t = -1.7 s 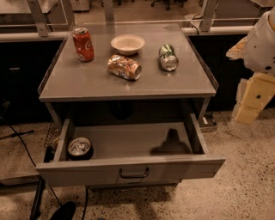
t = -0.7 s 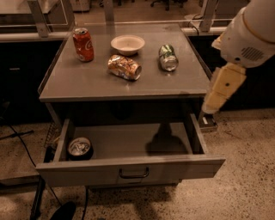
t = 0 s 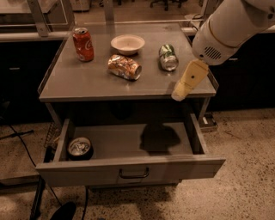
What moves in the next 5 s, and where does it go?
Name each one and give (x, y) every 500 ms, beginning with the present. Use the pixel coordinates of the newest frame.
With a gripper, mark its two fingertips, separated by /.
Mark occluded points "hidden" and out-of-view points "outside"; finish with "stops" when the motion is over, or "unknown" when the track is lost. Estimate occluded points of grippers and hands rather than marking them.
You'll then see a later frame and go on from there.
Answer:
robot gripper: (176, 98)/(193, 44) (166, 95)/(187, 45) (154, 90)/(176, 45) (141, 85)/(164, 45) (128, 80)/(152, 44) (124, 81)/(147, 46) (121, 81)/(142, 48) (118, 82)/(139, 49) (116, 83)/(136, 51) (115, 84)/(134, 52) (118, 80)/(131, 56)

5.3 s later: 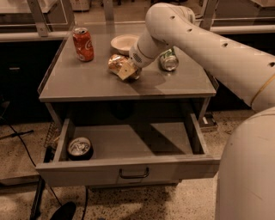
orange patterned soda can: (125, 67) (127, 68) (128, 68) (136, 74) (143, 82) (143, 82) (143, 84) (147, 96) (148, 104) (147, 111) (146, 117)
robot gripper: (120, 76)/(128, 59) (123, 77)/(130, 59) (126, 78)/(132, 60) (135, 84)/(141, 65) (144, 92)/(147, 73) (144, 93)/(148, 73) (144, 95)/(148, 74) (149, 108)/(151, 84) (149, 117)/(152, 92) (148, 123)/(150, 99) (147, 130)/(149, 106)

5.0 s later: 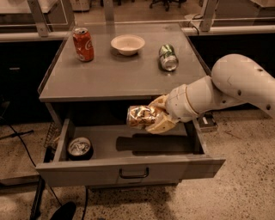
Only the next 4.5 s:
orange patterned soda can: (146, 117) (142, 123) (138, 128) (138, 132) (137, 137) (136, 141) (135, 143) stops
robot gripper: (147, 130)/(149, 106) (142, 135)/(144, 112) (138, 140)/(140, 118) (138, 143)/(139, 122) (137, 147)/(138, 128) (137, 151)/(138, 131) (136, 153)/(137, 132) stops

